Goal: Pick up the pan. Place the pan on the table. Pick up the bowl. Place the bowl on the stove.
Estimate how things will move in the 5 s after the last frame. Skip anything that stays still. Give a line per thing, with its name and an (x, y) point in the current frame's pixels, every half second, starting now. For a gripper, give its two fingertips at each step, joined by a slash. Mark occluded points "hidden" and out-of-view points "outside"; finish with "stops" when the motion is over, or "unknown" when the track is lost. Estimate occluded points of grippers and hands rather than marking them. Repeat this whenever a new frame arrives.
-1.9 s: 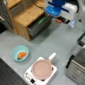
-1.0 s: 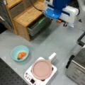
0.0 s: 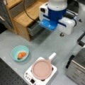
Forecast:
gripper: (49, 29)/(60, 35) (50, 33)/(62, 38) (51, 36)/(62, 42) (50, 41)/(61, 47) (49, 44)/(60, 50) (49, 46)/(60, 52) (49, 48)/(59, 54) (48, 51)/(58, 57) (47, 52)/(57, 58) (46, 52)/(55, 58) (46, 53)/(55, 59)

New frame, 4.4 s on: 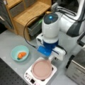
pink pan with white handle: (42, 68) (42, 68) (42, 68) (42, 68) (42, 68) (42, 68) (42, 68) (42, 68) (42, 69) (42, 67) (42, 64)
gripper: (46, 52)/(56, 58) (46, 53)/(55, 59) (46, 54)/(55, 60) (48, 54)/(56, 61) (48, 54)/(57, 61) (48, 55)/(57, 61) (49, 56)/(55, 60) (51, 57)/(53, 59) (51, 57)/(53, 59) (50, 57)/(52, 59) (50, 54)/(52, 56)

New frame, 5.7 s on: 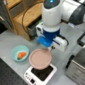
pink pan with white handle: (41, 58) (42, 52) (44, 49) (47, 44) (50, 43) (53, 42) (54, 43) (54, 45) (53, 47) (53, 49) (53, 49)
gripper: (50, 46)/(52, 47) (50, 40)/(52, 42) (52, 37)/(54, 38) (54, 32)/(57, 34) (57, 29)/(60, 30) (59, 30)/(62, 31) (60, 32)/(62, 33) (60, 34)/(63, 35) (59, 37)/(62, 38) (59, 39)/(61, 40) (59, 40)/(61, 41)

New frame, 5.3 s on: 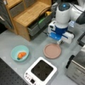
gripper: (57, 40)/(61, 42) (55, 39)/(63, 44) (54, 39)/(63, 44) (54, 38)/(63, 43) (55, 35)/(64, 39) (54, 32)/(63, 37) (52, 28)/(62, 33) (49, 27)/(60, 32) (45, 26)/(55, 32) (40, 26)/(50, 32) (32, 27)/(42, 33)

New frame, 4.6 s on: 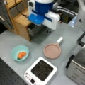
gripper: (38, 26)/(48, 32) (31, 28)/(41, 34) (26, 29)/(36, 35) (21, 31)/(30, 37) (17, 31)/(26, 37) (12, 33)/(21, 39) (11, 35)/(19, 42) (10, 37)/(18, 44) (10, 38)/(18, 44) (10, 38)/(18, 44) (9, 39)/(18, 45)

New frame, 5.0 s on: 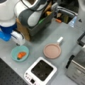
gripper: (9, 39)/(18, 44) (8, 39)/(17, 45) (9, 42)/(17, 48) (9, 41)/(17, 47) (9, 41)/(17, 47) (10, 42)/(18, 48) (12, 45)/(19, 50) (12, 45)/(19, 50) (11, 45)/(19, 51) (11, 46)/(18, 51) (11, 46)/(18, 52)

